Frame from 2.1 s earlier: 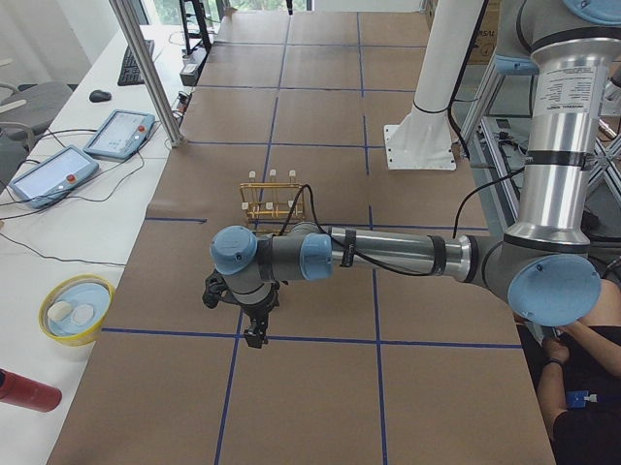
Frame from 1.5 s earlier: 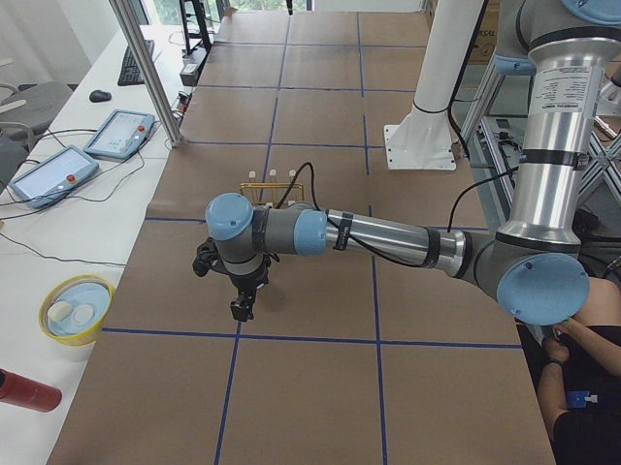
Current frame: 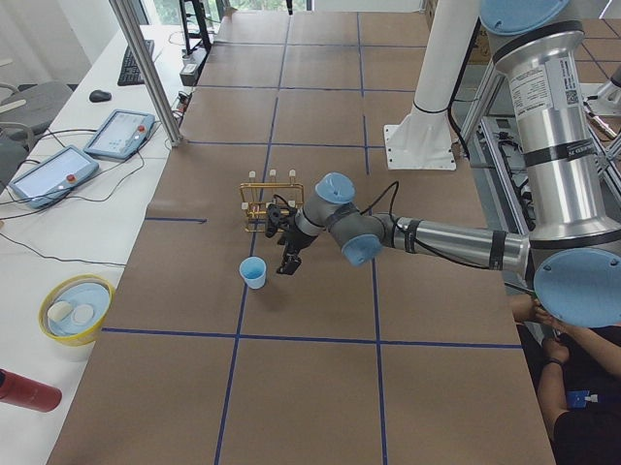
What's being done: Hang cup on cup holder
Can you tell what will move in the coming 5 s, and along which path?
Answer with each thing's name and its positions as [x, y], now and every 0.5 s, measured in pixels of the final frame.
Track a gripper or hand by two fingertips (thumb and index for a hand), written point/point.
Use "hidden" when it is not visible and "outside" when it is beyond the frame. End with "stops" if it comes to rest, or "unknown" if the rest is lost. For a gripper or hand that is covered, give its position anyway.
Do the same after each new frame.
robot's left gripper: [279, 272]/[280, 246] [280, 274]/[276, 247] [273, 279]/[267, 253] [270, 276]/[265, 250] [268, 284]/[263, 260] [268, 284]/[263, 260] [272, 288]/[268, 265] [268, 291]/[263, 267] [257, 285]/[252, 262] [253, 288]/[247, 265] [250, 288]/[245, 267]

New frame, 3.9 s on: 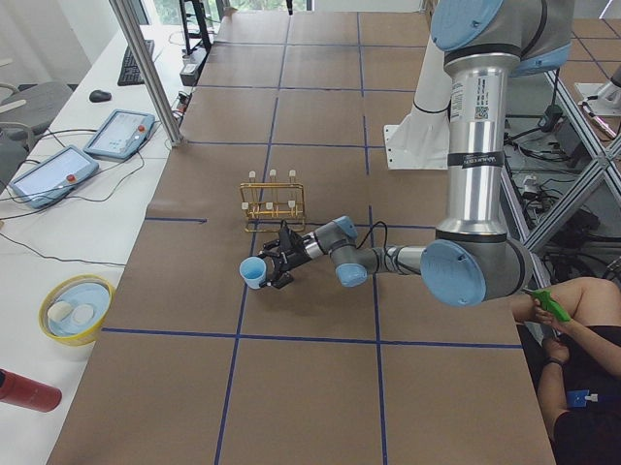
light blue cup: [253, 272] [249, 271] [244, 270] [240, 268] [236, 259] [249, 246] [264, 232] [274, 215] [280, 195] [283, 187] [285, 186]
human hand on the right: [540, 300]/[534, 305] [540, 301]/[534, 305] [540, 301]/[534, 305] [540, 301]/[534, 305] [545, 312]/[538, 317] outside outside outside [549, 316]/[541, 320] [548, 313]/[540, 317] [545, 308]/[538, 312]
robot's left gripper: [259, 285]/[254, 262] [253, 288]/[247, 265] [251, 288]/[245, 266] [240, 285]/[236, 267] [231, 273]/[229, 253] [245, 267]/[245, 244] [261, 244]/[257, 223] [275, 212]/[268, 198] [282, 192]/[271, 187] [278, 183]/[268, 188] [278, 182]/[270, 194]

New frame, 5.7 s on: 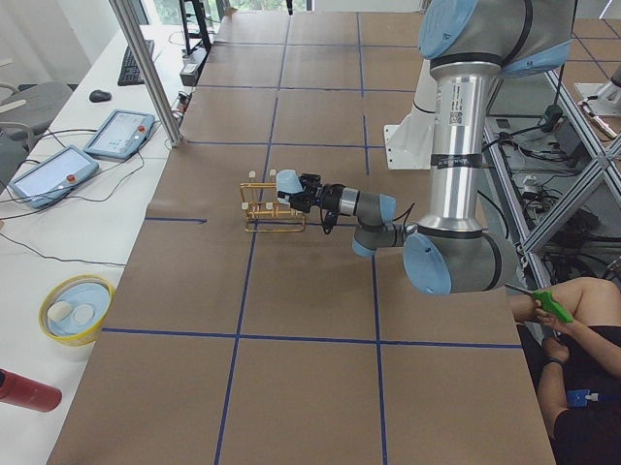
light blue cup: [287, 185] [288, 187] [289, 189] [289, 193] [289, 202] [288, 211] [291, 213] hidden hidden hidden hidden
robot's left gripper: [284, 180]/[277, 193] [285, 181]/[279, 194] [285, 183]/[279, 196] [285, 186]/[279, 199] [286, 186]/[279, 199] [289, 183]/[280, 201] [287, 175]/[277, 193] [278, 165]/[265, 178] [258, 176]/[239, 176] [246, 212]/[224, 197] [241, 245]/[220, 221]

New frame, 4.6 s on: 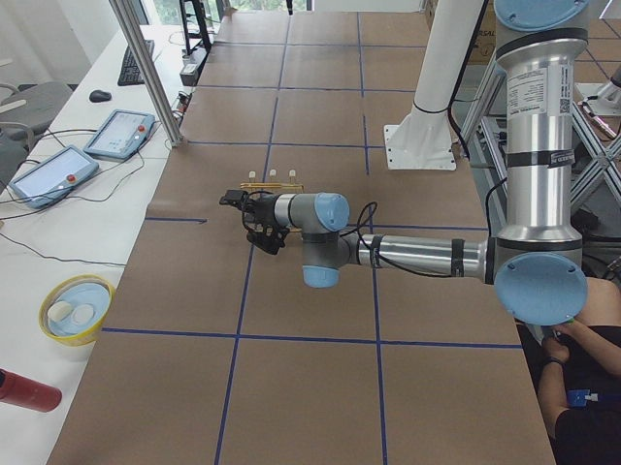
robot's left gripper: [244, 219]/[222, 202] [241, 251]/[219, 225] [233, 285]/[217, 252] [229, 314]/[221, 279] [235, 348]/[238, 311] [256, 366]/[265, 330] [275, 375]/[288, 339] [281, 373]/[292, 338] [281, 359]/[288, 323] [275, 353]/[280, 317] [272, 352]/[278, 316]

